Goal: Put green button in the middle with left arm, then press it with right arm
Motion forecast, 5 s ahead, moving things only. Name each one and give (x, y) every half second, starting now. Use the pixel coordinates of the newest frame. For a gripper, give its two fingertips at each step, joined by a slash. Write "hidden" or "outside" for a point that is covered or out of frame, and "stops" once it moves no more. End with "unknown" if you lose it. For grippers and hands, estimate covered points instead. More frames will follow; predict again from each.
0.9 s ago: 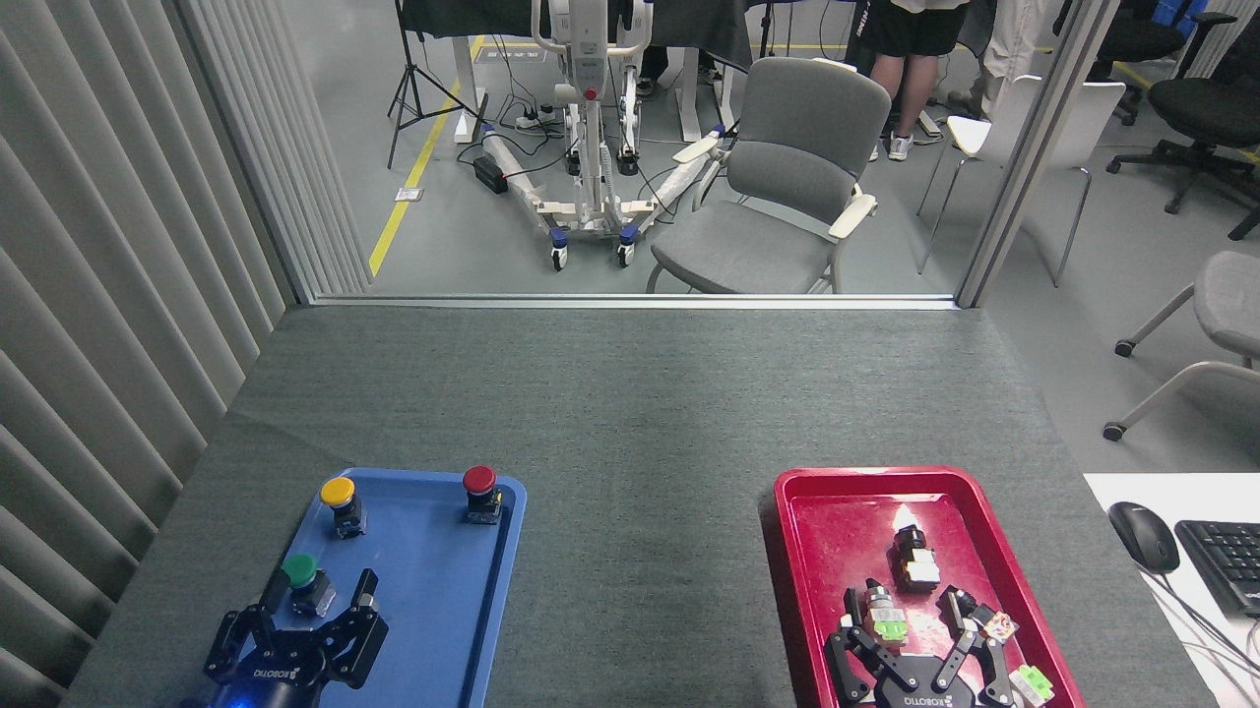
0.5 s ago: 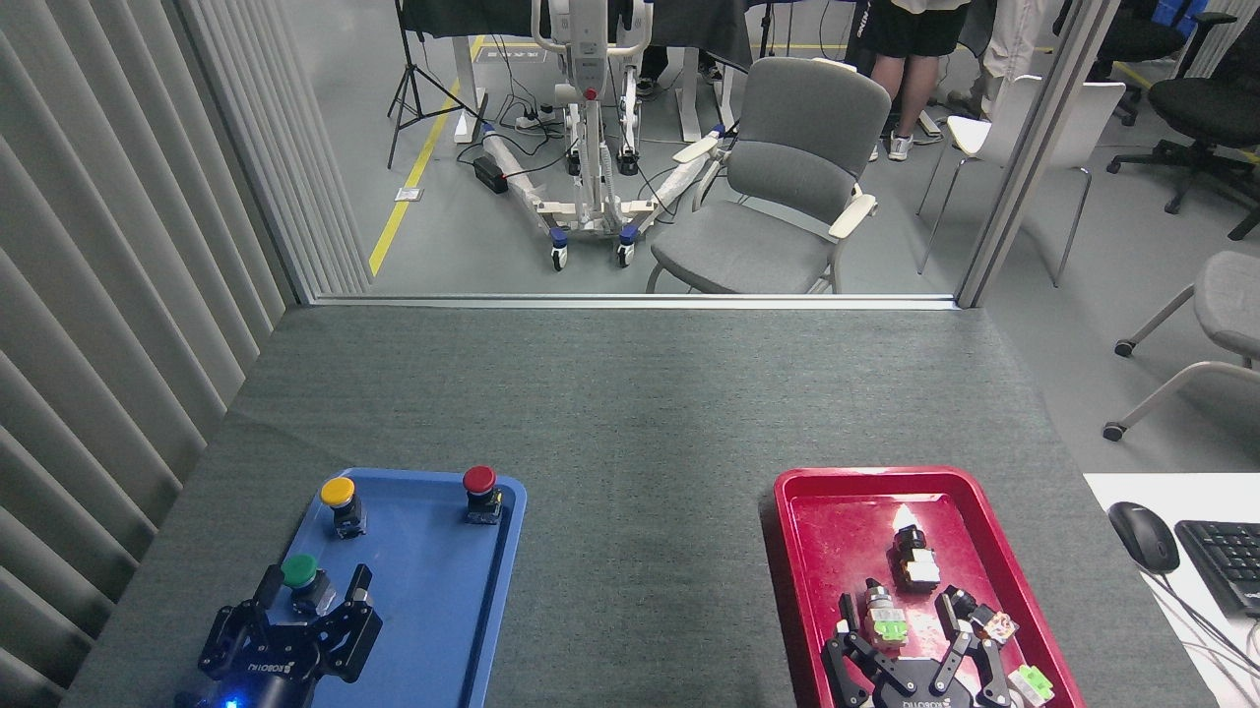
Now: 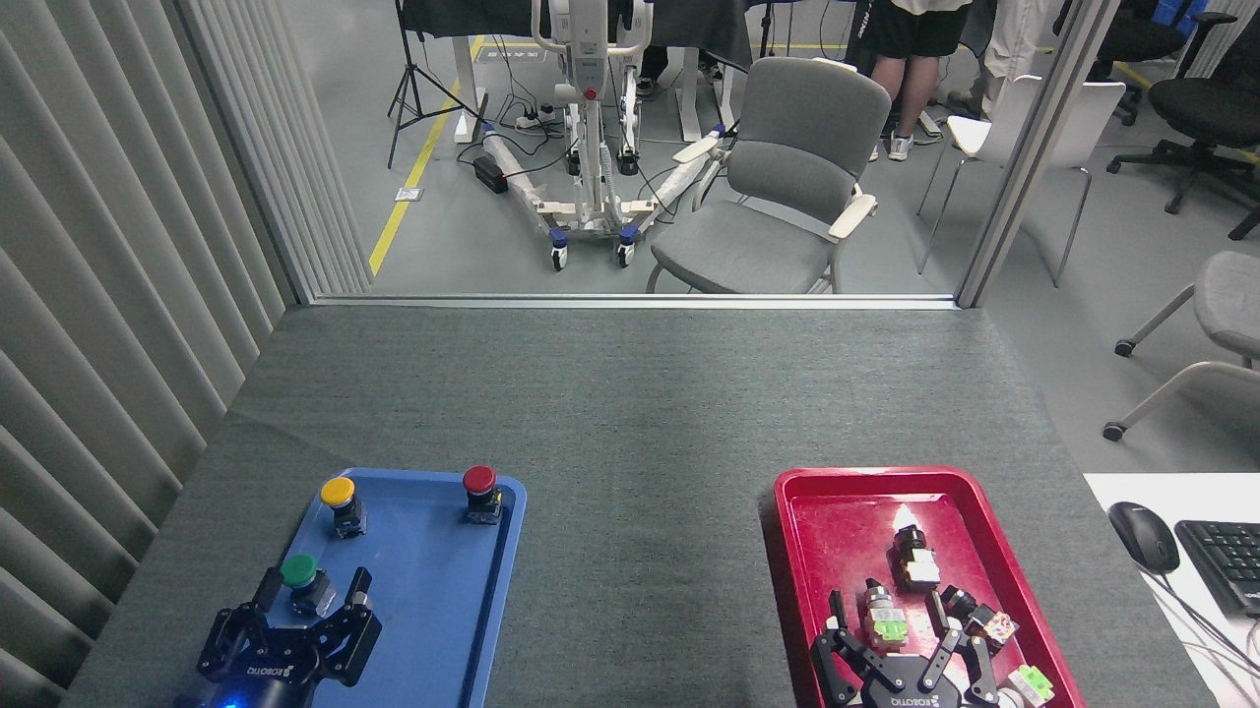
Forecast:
green push button: (307, 584) (307, 584) (307, 584) (307, 584) (307, 584) (303, 584) (277, 573) (395, 526) (602, 561) (665, 595) (648, 602)
robot's left gripper: (278, 563)/(359, 562) (275, 563)/(356, 562) (275, 564)/(357, 563) (275, 572)/(356, 571) (239, 605)/(321, 596) (254, 563)/(306, 556) (276, 553)/(276, 553) (386, 500)/(386, 500) (623, 539)/(623, 539) (646, 558)/(702, 613) (645, 551)/(704, 605)
robot's right gripper: (925, 590)/(836, 591) (917, 592)/(829, 595) (919, 593)/(830, 596) (919, 595)/(830, 598) (919, 600)/(830, 602) (915, 596)/(827, 598) (919, 608)/(830, 609) (920, 604)/(831, 605) (919, 601)/(831, 601) (918, 601)/(830, 602) (884, 576)/(838, 578)

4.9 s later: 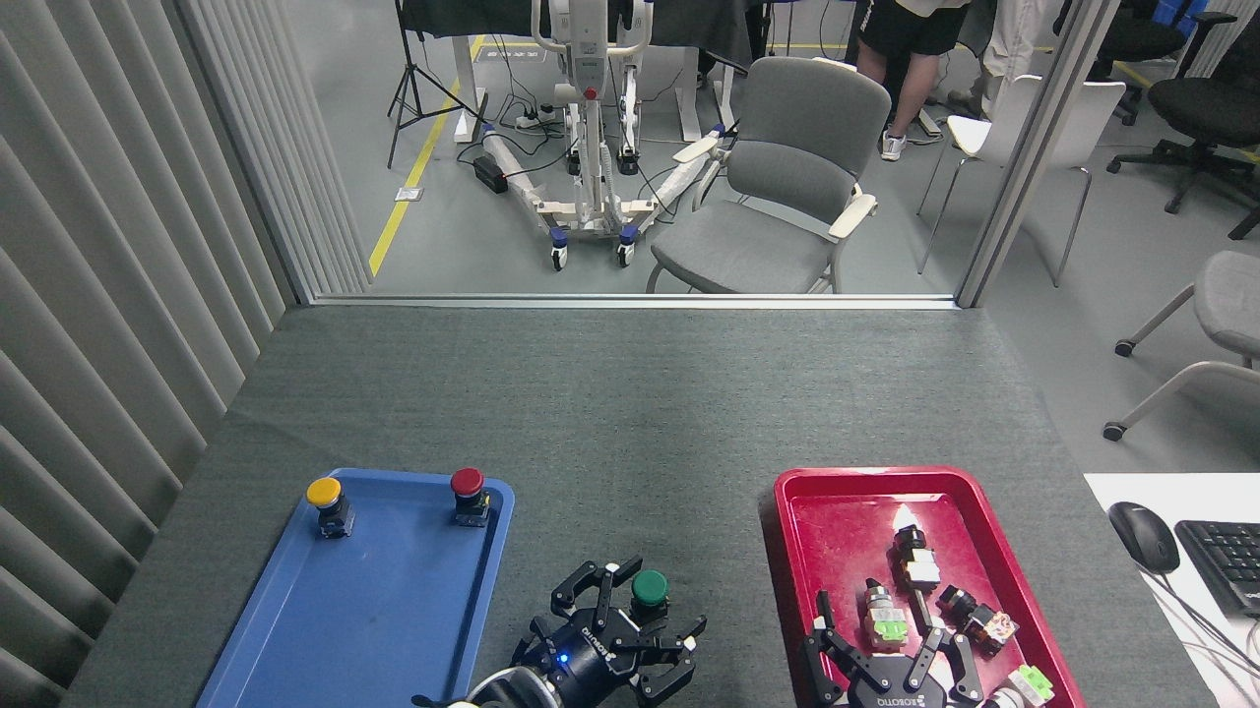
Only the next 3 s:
robot's left gripper: (644, 555)/(703, 609) (459, 520)/(534, 551) (265, 569)/(354, 571) (241, 574)/(331, 573) stops
robot's right gripper: (898, 583)/(834, 584) (753, 562)/(753, 562) (655, 561)/(655, 561) (675, 552)/(635, 566) (807, 518)/(724, 525) (922, 551)/(837, 550) (964, 599)/(875, 596)

